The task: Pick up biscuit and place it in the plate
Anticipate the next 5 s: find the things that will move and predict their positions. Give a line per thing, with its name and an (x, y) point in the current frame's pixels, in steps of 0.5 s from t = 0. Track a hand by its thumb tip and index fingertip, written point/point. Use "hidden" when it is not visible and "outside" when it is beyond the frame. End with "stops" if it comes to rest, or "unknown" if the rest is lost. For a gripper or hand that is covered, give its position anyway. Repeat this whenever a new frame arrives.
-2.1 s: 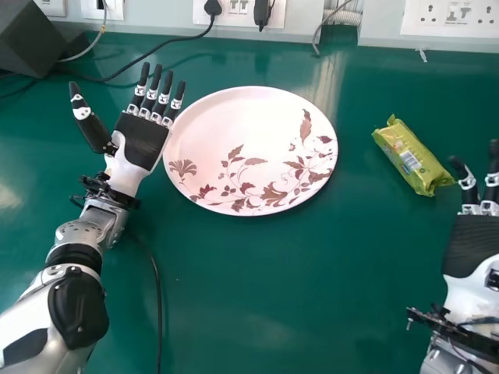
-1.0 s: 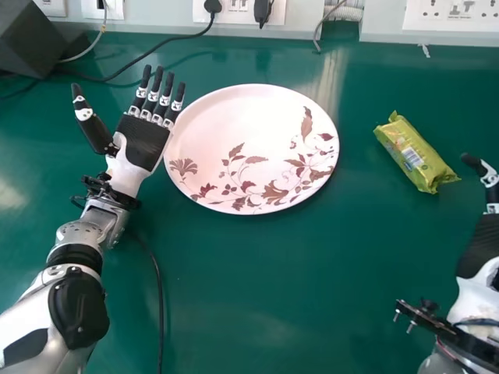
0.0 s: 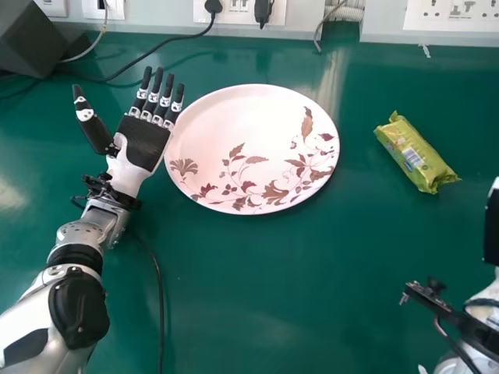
right robot hand: (497, 121)/(497, 109) (493, 111)/(497, 86) (467, 114)/(497, 74) (447, 108)/(497, 61) (428, 107)/(490, 62) (408, 105)/(481, 64) (397, 115)/(463, 82) (389, 123)/(448, 93) (385, 133)/(439, 109) (383, 144)/(430, 125) (381, 152)/(427, 134)

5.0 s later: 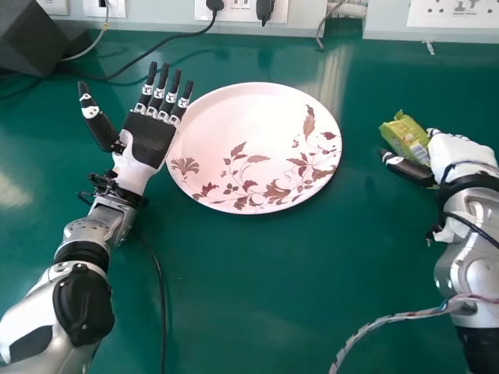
yellow-green biscuit packet: (419, 151) (416, 153) (419, 153) (424, 153) (424, 154) (425, 155) (426, 157) (427, 159) (429, 161) (432, 160) (435, 158)
left robot hand: (81, 82)/(154, 63) (80, 81)/(154, 62) (82, 83)/(156, 62) (78, 85)/(151, 61) (72, 89)/(143, 59) (69, 94)/(135, 58) (78, 97)/(143, 65) (80, 99)/(145, 69) (81, 101)/(145, 71) (82, 98)/(147, 69) (82, 93)/(150, 66)
right robot hand: (381, 152)/(427, 134) (387, 155)/(429, 138) (393, 153)/(433, 138) (403, 158)/(439, 142) (403, 158)/(436, 142) (404, 160)/(436, 143) (406, 162)/(438, 145) (407, 162)/(439, 146) (409, 163)/(442, 146) (411, 161)/(446, 146) (415, 158)/(451, 145)

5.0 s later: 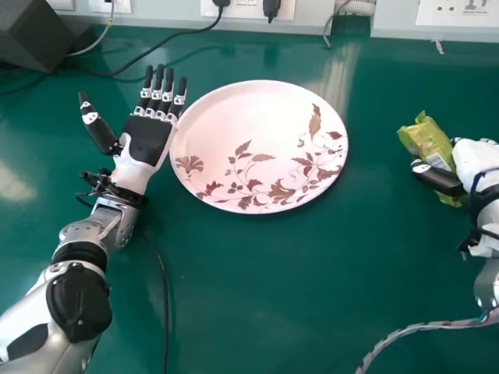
yellow-green biscuit packet: (435, 158) (437, 151) (436, 143) (432, 131) (428, 114) (419, 99) (407, 84) (390, 73) (364, 69) (340, 65) (312, 64)
right robot hand: (415, 158)/(451, 145) (416, 150)/(453, 137) (415, 142)/(454, 128) (411, 131)/(452, 115) (406, 114)/(448, 94) (397, 99)/(440, 76) (385, 85)/(429, 59) (367, 76)/(410, 47) (341, 73)/(382, 43) (317, 70)/(355, 39) (291, 71)/(325, 37)

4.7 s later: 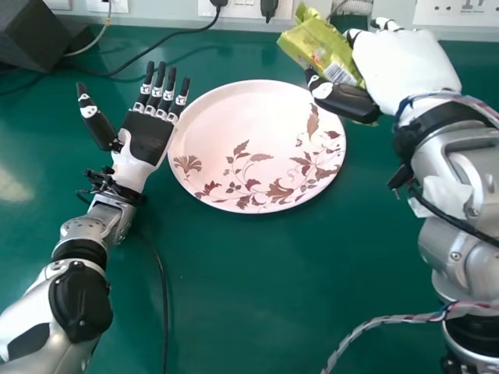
yellow-green biscuit packet: (331, 63) (299, 64) (297, 87) (293, 99) (289, 111) (285, 124) (284, 134) (282, 141) (282, 142) (286, 143) (285, 146)
left robot hand: (80, 83)/(151, 62) (79, 83)/(150, 62) (79, 81)/(153, 58) (82, 81)/(157, 58) (86, 81)/(161, 58) (90, 80)/(165, 58) (97, 79)/(173, 58) (108, 81)/(184, 61) (123, 87)/(197, 67) (124, 88)/(195, 68) (114, 86)/(185, 64)
right robot hand: (310, 69)/(345, 37) (279, 72)/(312, 37) (276, 96)/(306, 61) (273, 108)/(302, 75) (270, 121)/(299, 90) (267, 133)/(296, 104) (266, 143)/(293, 117) (265, 151)/(291, 125) (264, 153)/(289, 126) (269, 153)/(293, 127) (269, 156)/(293, 130)

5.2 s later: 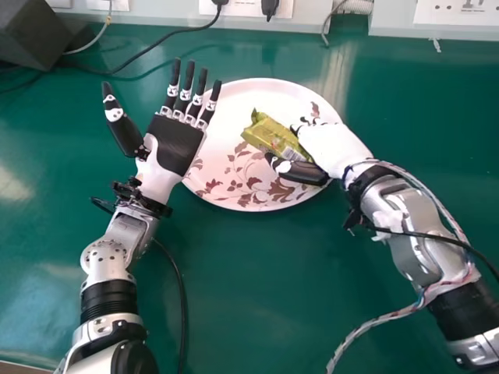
yellow-green biscuit packet: (284, 146) (284, 141) (281, 139) (280, 138) (275, 143) (270, 150) stops
left robot hand: (105, 83)/(178, 59) (76, 72)/(154, 44) (53, 75)/(130, 46) (52, 77)/(127, 51) (60, 76)/(133, 53) (69, 73)/(140, 54) (69, 73)/(142, 52) (70, 76)/(142, 56) (68, 77)/(138, 59) (66, 79)/(133, 62) (60, 80)/(129, 61)
right robot hand: (267, 155)/(292, 129) (267, 150)/(291, 124) (265, 149)/(288, 122) (263, 147)/(287, 121) (258, 143)/(277, 112) (253, 138)/(267, 102) (257, 129)/(274, 88) (270, 113)/(294, 66) (303, 106)/(334, 49) (341, 100)/(378, 34) (402, 114)/(425, 56)

